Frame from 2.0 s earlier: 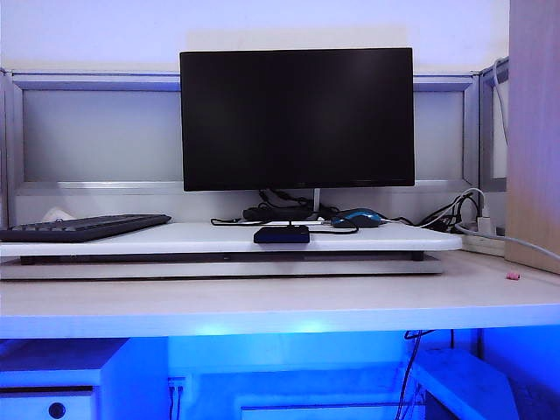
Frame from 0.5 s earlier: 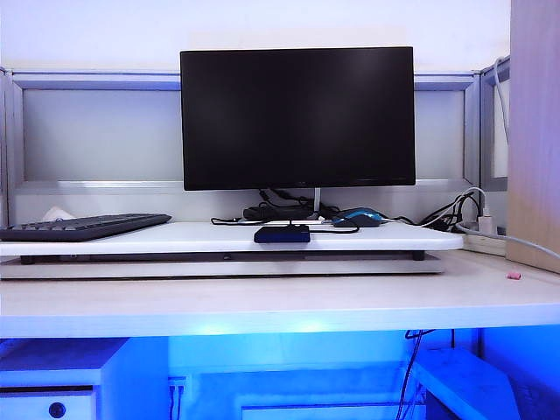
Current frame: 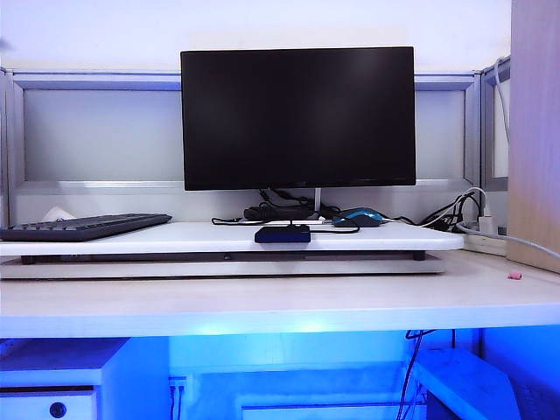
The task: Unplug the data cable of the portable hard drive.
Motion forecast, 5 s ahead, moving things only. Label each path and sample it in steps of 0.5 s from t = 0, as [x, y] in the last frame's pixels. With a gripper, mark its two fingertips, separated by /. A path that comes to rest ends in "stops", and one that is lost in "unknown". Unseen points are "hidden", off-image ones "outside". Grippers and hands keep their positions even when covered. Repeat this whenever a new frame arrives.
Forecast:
black portable hard drive: [282, 234] [282, 234] [282, 234] [282, 234] [282, 234] [284, 232] [297, 195] [319, 139] [323, 113] [324, 106] [320, 106]
black USB data cable: [328, 225] [328, 225] [328, 225] [328, 225] [328, 225] [327, 224] [354, 203] [402, 171] [411, 153] [417, 148] [412, 151]
robot's left gripper: outside [122, 134]/[135, 41] [259, 240]/[273, 180] [282, 255]/[295, 198] [277, 263]/[291, 208] [292, 232]/[294, 226] [306, 219]/[307, 212] [323, 146]/[324, 139] [327, 113]/[326, 105] [334, 111]/[334, 103] [321, 114]/[320, 106]
robot's right gripper: outside [521, 27]/outside [424, 96]/[462, 122] [417, 93]/[455, 118] [412, 99]/[449, 123] [408, 107]/[444, 130] [387, 88]/[420, 111] [367, 83]/[396, 106] [350, 81]/[377, 109] [342, 82]/[361, 103] [346, 84]/[361, 100]

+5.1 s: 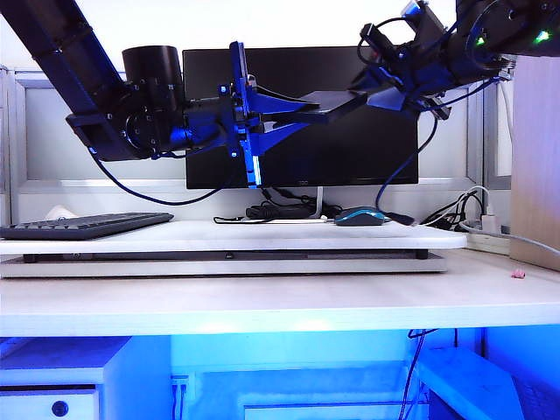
black portable hard drive: [319, 106] [321, 107] [320, 104] [319, 97] [315, 94] [317, 114] [250, 156] [191, 196] [181, 199] [178, 215] [182, 219]
black USB data cable: [410, 152] [407, 155] [404, 151] [401, 139] [390, 130] [432, 151] [425, 160] [419, 190] [419, 214] [412, 222] [409, 223]
robot's left gripper: [321, 114]/[320, 106] [324, 113]/[323, 105] [325, 107]/[325, 99] [323, 102]/[323, 95] [324, 97]/[323, 89] [319, 121]/[319, 114] [263, 161]/[264, 155] [197, 206]/[200, 201] [189, 205]/[192, 200] [179, 224]/[200, 182] [202, 222]/[212, 173]
robot's right gripper: [349, 85]/[361, 99] [350, 82]/[350, 82] [341, 78]/[358, 97] [348, 78]/[350, 80] [338, 73]/[340, 75] [389, 97]/[391, 98] [384, 121]/[386, 122] [377, 166]/[379, 167] [375, 200]/[379, 202] [369, 191]/[388, 204] [358, 156]/[387, 180]

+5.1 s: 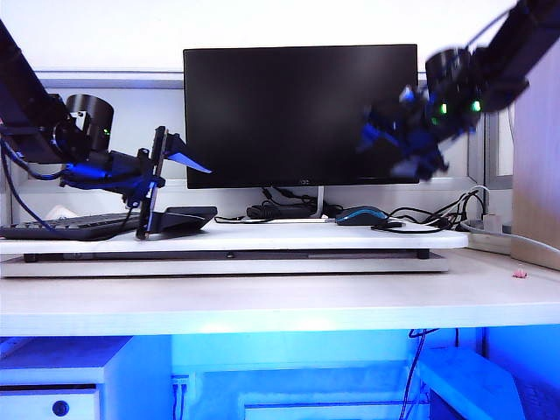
robot's left gripper: [204, 221]/[213, 172] [217, 176]/[220, 126] [214, 135]/[223, 89] [171, 37]/outside outside outside outside outside outside outside outside
robot's right gripper: [356, 147]/[387, 171] [352, 139]/[383, 165] [353, 103]/[386, 126] [366, 21]/[401, 45] outside outside outside outside outside outside outside

